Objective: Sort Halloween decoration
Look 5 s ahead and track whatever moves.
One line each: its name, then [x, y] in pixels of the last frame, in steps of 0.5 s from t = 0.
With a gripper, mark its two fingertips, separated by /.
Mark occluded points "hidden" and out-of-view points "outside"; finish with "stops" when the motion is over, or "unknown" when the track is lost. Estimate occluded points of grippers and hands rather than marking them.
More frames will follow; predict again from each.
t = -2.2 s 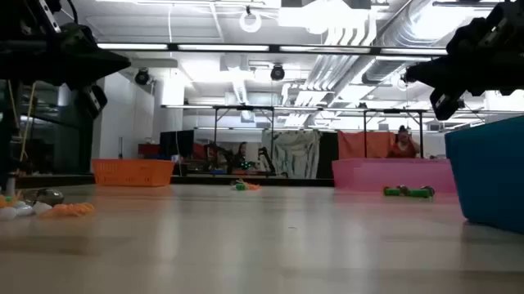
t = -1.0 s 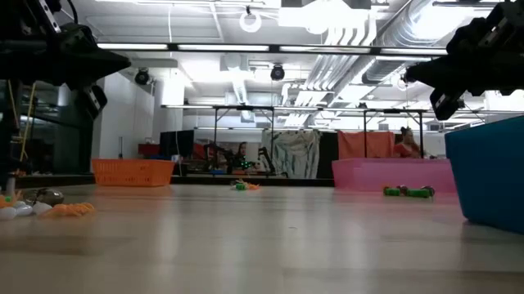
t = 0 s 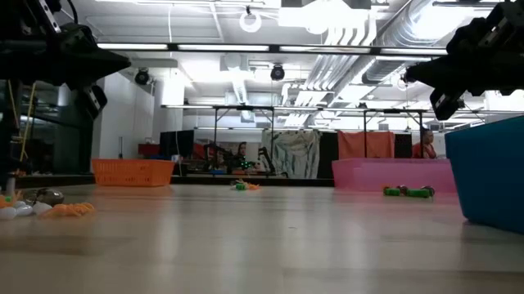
orange toy spider: [253, 187] [253, 187] [253, 187] [253, 187] [253, 187] [253, 187] [253, 187] [253, 187] [253, 187] [254, 188] [271, 169]
robot's right gripper: [407, 76]/[407, 76] [407, 76]/[407, 76] [407, 76]/[407, 76] [407, 76]/[407, 76] [406, 76]/[406, 76] [377, 1]/[377, 1] [274, 90]/[278, 94] [247, 162]/[259, 165] [253, 183]/[266, 183] [254, 187]/[261, 187] [273, 167]/[273, 167]

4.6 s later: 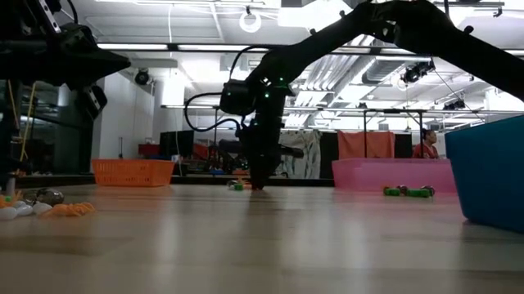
orange toy spider: [256, 188] [275, 164] [324, 131] [373, 97] hidden hidden hidden hidden hidden hidden hidden
robot's right gripper: [258, 187]/[260, 187] [276, 156]/[276, 156] [329, 117]/[329, 117] [371, 92]/[371, 92] [378, 160]/[378, 160] [374, 173]/[374, 173] [362, 163]/[374, 164] [359, 124]/[373, 129] [374, 160]/[393, 164] [377, 180]/[395, 181] [379, 180]/[387, 180]

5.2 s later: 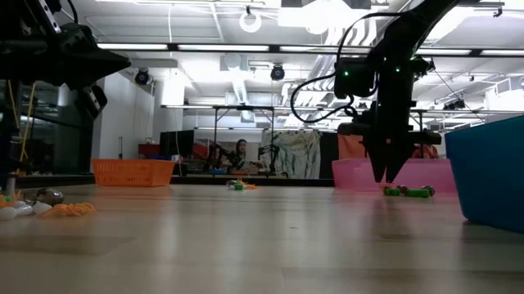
orange toy spider: [388, 189] [386, 189] [382, 180] [359, 93] [356, 106] hidden hidden hidden hidden hidden hidden
small green toy: [392, 192] [391, 192] [380, 192] stops
robot's left gripper: [128, 66]/[128, 66] [128, 66]/[128, 66] [128, 66]/[128, 66] [128, 66]/[128, 66] [128, 66]/[128, 66] [128, 66]/[128, 66] [128, 66]/[128, 66] [128, 66]/[128, 66] [128, 65]/[128, 65] [134, 60]/[134, 60] [141, 7]/outside
robot's right gripper: [379, 180]/[387, 180] [379, 186]/[387, 187] [380, 175]/[381, 175] [359, 90]/[359, 90] [358, 105]/[358, 105] [374, 175]/[374, 175] [368, 180]/[371, 181] [365, 148]/[379, 152] [343, 26]/[348, 44] outside/[337, 5] outside/[337, 5]

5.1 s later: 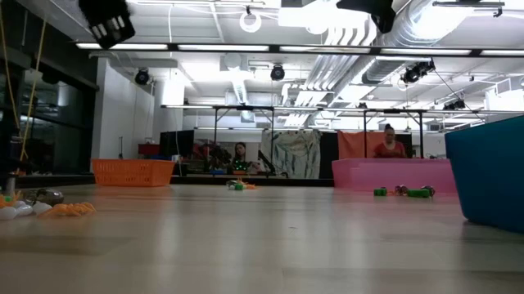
orange toy spider: [70, 210] [70, 210] [75, 209] [78, 208] [79, 208] [103, 190] [167, 110] [240, 5] [266, 1] [276, 2] hidden
robot's left gripper: [119, 18]/outside [55, 136]/[28, 129] [70, 199]/[41, 199] [87, 200]/[65, 204] [85, 219]/[64, 225] [86, 217]/[85, 217] [185, 78]/[185, 78] [232, 6]/[232, 6] outside outside outside
robot's right gripper: outside/[338, 6] [348, 5]/[347, 26] [354, 15]/[353, 36] [355, 17]/[354, 37] [355, 17]/[354, 37] [355, 17]/[354, 37] [352, 13]/[352, 34] outside/[321, 6] outside/[284, 9] outside/[280, 3] outside

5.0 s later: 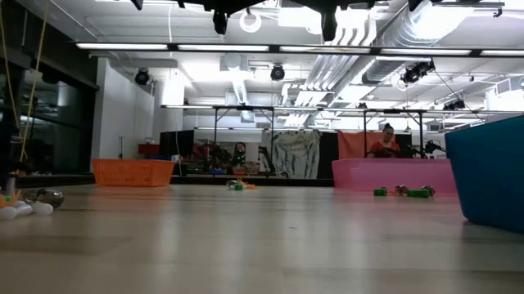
orange toy spider: hidden hidden [356, 7] [357, 79] hidden hidden hidden hidden hidden hidden hidden
robot's left gripper: outside [223, 8]/[224, 1] [197, 6]/outside outside outside outside outside outside outside [208, 1]/outside [59, 96]/[26, 77]
robot's right gripper: outside outside [359, 8]/[359, 8] [360, 94]/[360, 94] [377, 155]/[377, 155] [378, 158]/[383, 158] [356, 106]/[367, 111] outside outside outside outside/[334, 6]

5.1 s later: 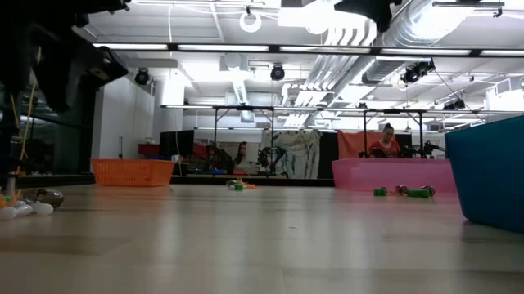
orange toy spider: [6, 201] [13, 200] [20, 198] [14, 201] [9, 204] [111, 110] hidden hidden hidden hidden hidden
robot's left gripper: [65, 113]/[31, 98] [21, 182]/outside [46, 195]/[4, 198] [30, 211]/[1, 215] [13, 208]/[12, 208] [99, 100]/[99, 100] outside outside outside outside outside
robot's right gripper: outside/[334, 8] outside/[336, 15] outside/[336, 16] outside/[336, 16] [335, 0]/[336, 17] [335, 1]/[336, 17] outside/[336, 15] outside outside/[274, 5] outside/[255, 6] outside

